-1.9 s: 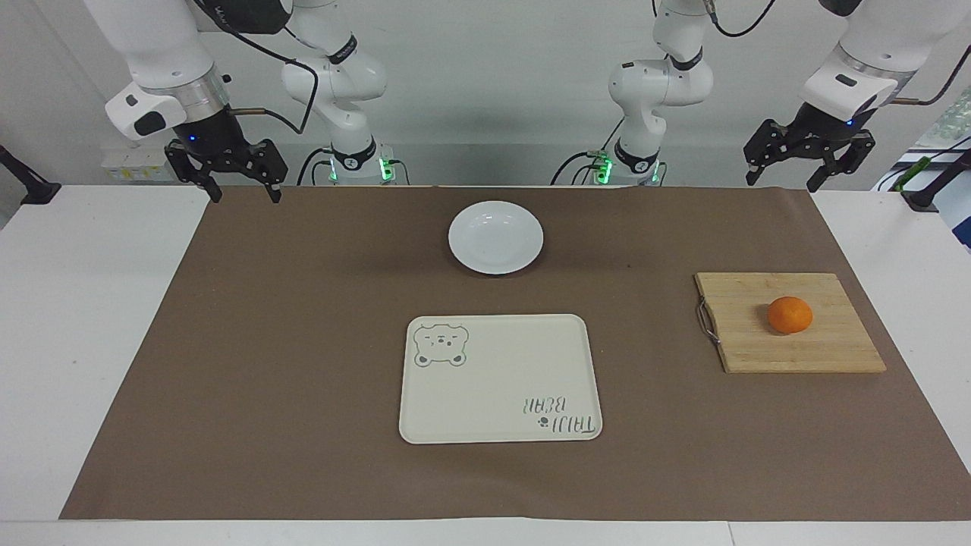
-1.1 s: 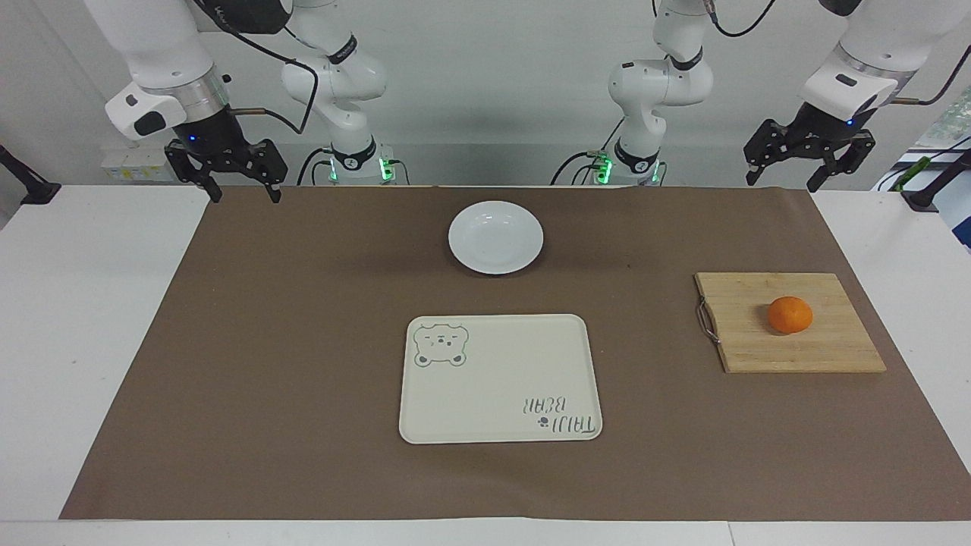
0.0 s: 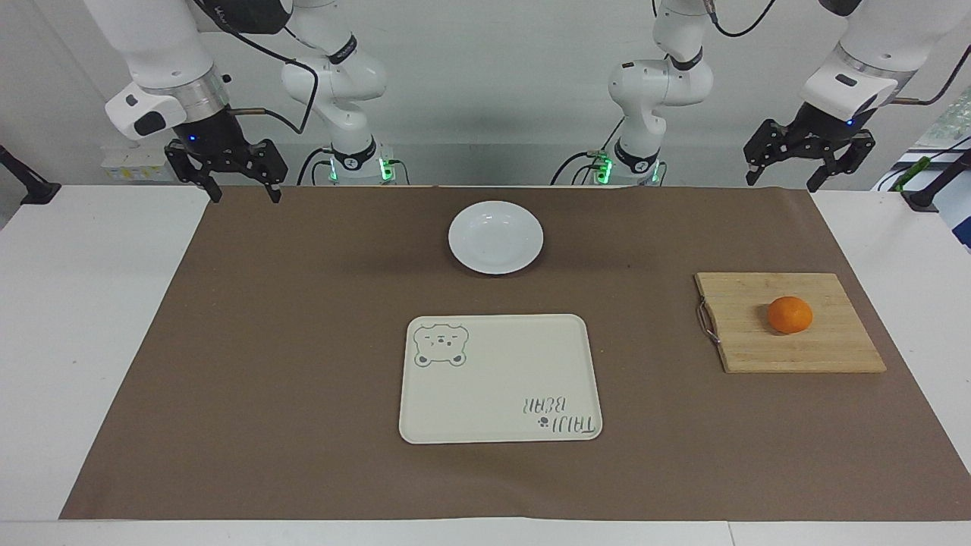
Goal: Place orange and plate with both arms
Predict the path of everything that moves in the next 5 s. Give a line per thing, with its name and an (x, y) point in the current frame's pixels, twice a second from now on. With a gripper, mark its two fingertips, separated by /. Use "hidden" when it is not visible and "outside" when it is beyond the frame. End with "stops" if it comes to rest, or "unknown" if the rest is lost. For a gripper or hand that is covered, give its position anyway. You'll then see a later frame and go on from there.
robot's left gripper: (755, 181)/(812, 187) (760, 181)/(816, 186) (763, 184)/(821, 188) (769, 186)/(827, 190) (787, 196)/(844, 198) (802, 247)/(856, 247) (796, 267)/(848, 266) (802, 282)/(851, 279) (797, 298)/(842, 296) (785, 314)/(828, 312) (779, 324)/(821, 321)

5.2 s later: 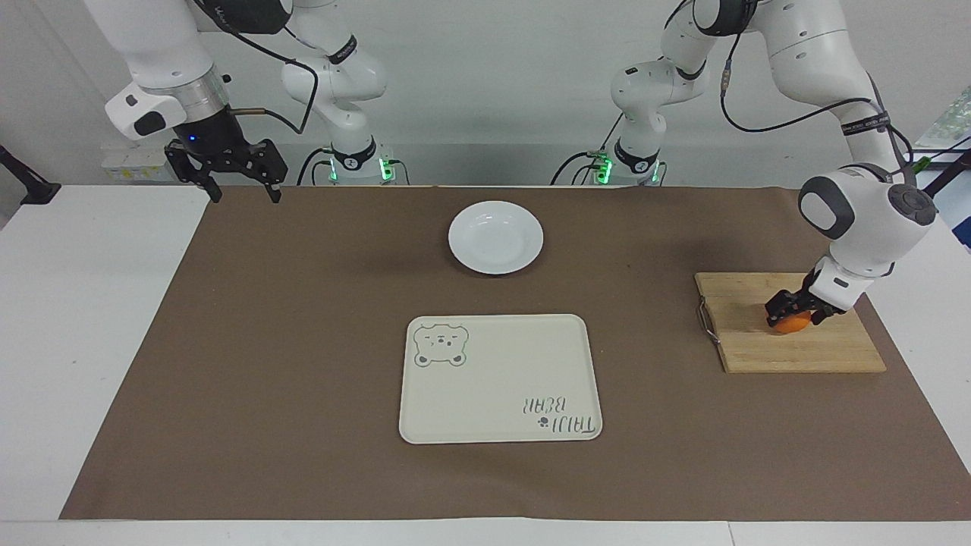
orange: (789, 314) (789, 314) (794, 310) (786, 301) (718, 286) (617, 265) (544, 239) (512, 222) (501, 218) (497, 223) (498, 227)
robot's left gripper: (775, 324)/(816, 322) (770, 320)/(809, 317) (771, 320)/(804, 318) (771, 306)/(808, 308) (700, 287)/(739, 291) (591, 269)/(629, 273) (519, 240)/(555, 243) (494, 229)/(526, 233) (482, 221)/(513, 225) (479, 226)/(510, 229) (475, 226)/(512, 228)

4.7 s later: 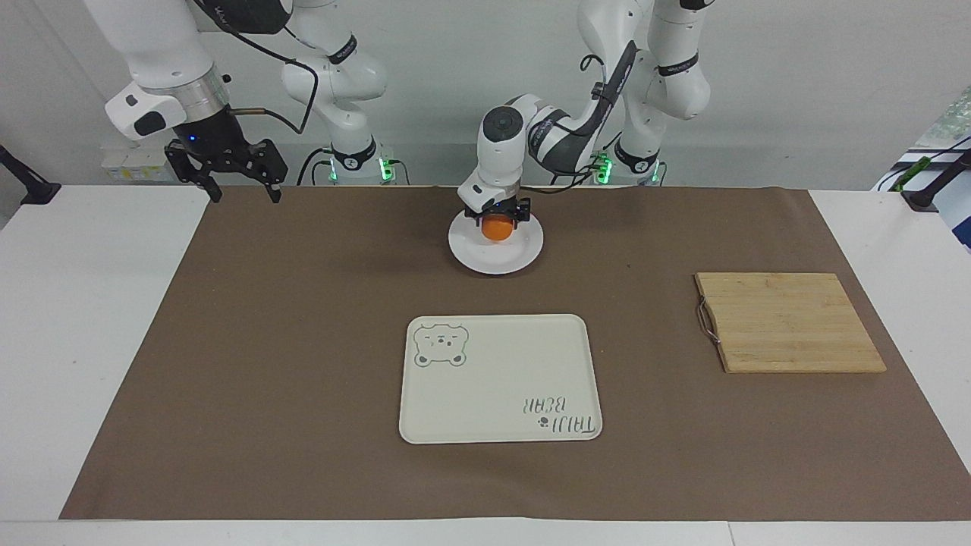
orange: (498, 226) (498, 228) (498, 228) (498, 228) (498, 228) (498, 228) (498, 228) (498, 228) (498, 227) (505, 225) (521, 219)
robot's left gripper: (477, 226)/(511, 229) (475, 226)/(512, 229) (514, 249)/(555, 251) (628, 245)/(677, 254) (712, 213)/(768, 223) (756, 207)/(810, 213) (768, 202)/(824, 205) stops
robot's right gripper: (220, 197)/(275, 198) (220, 197)/(275, 198) (220, 197)/(275, 198) (237, 197)/(290, 196) (287, 220)/(336, 215) (363, 242)/(404, 233) (415, 240)/(447, 225) (436, 240)/(463, 227) (454, 238)/(473, 230) (467, 235)/(469, 234) (474, 232)/(476, 232)

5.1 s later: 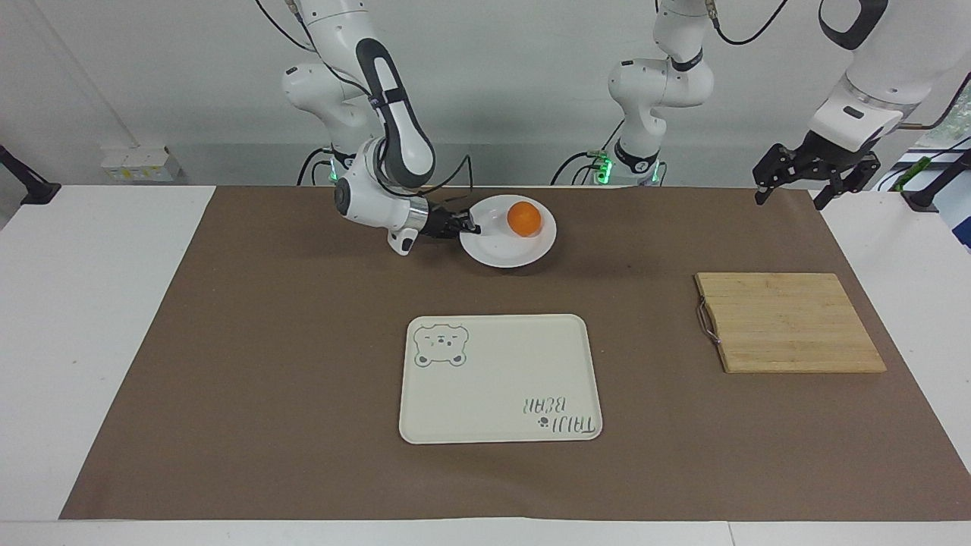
orange: (523, 218) (498, 230) (487, 288) (486, 325) (509, 345) (513, 382) (515, 378) (527, 363) stops
white plate: (508, 231) (512, 243) (511, 288) (506, 329) (503, 358) (502, 368) stops
robot's right gripper: (476, 232)/(478, 231) (480, 242)/(482, 241) (477, 279)/(479, 279) (471, 316)/(474, 316) (470, 344)/(472, 345) (446, 353)/(467, 354) (384, 336)/(423, 332) (294, 297)/(344, 292) (244, 251)/(295, 247) (239, 243)/(290, 239) (225, 224)/(278, 222)

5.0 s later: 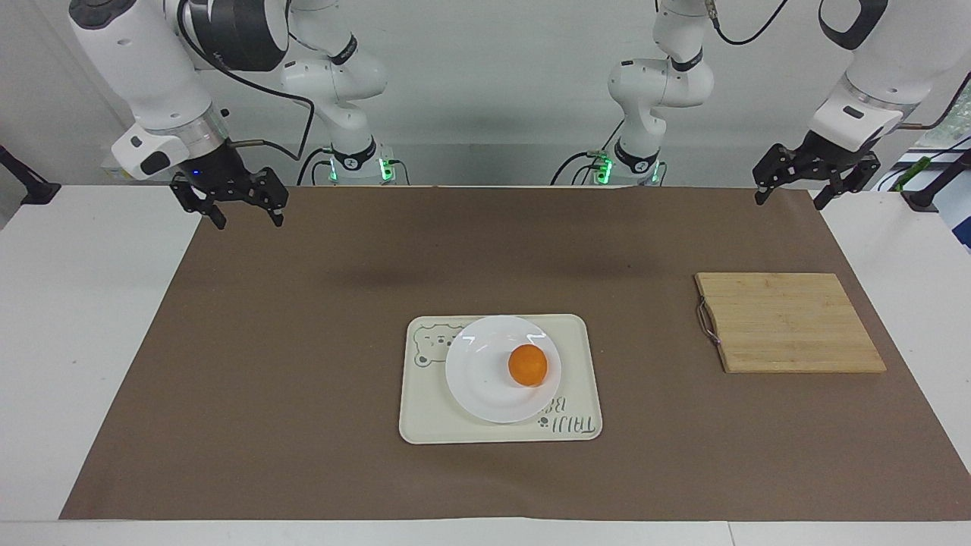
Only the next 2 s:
robot's right gripper: (224, 224)/(278, 221) (223, 220)/(276, 218) (224, 213)/(278, 211) (226, 203)/(282, 202) (219, 190)/(276, 191)

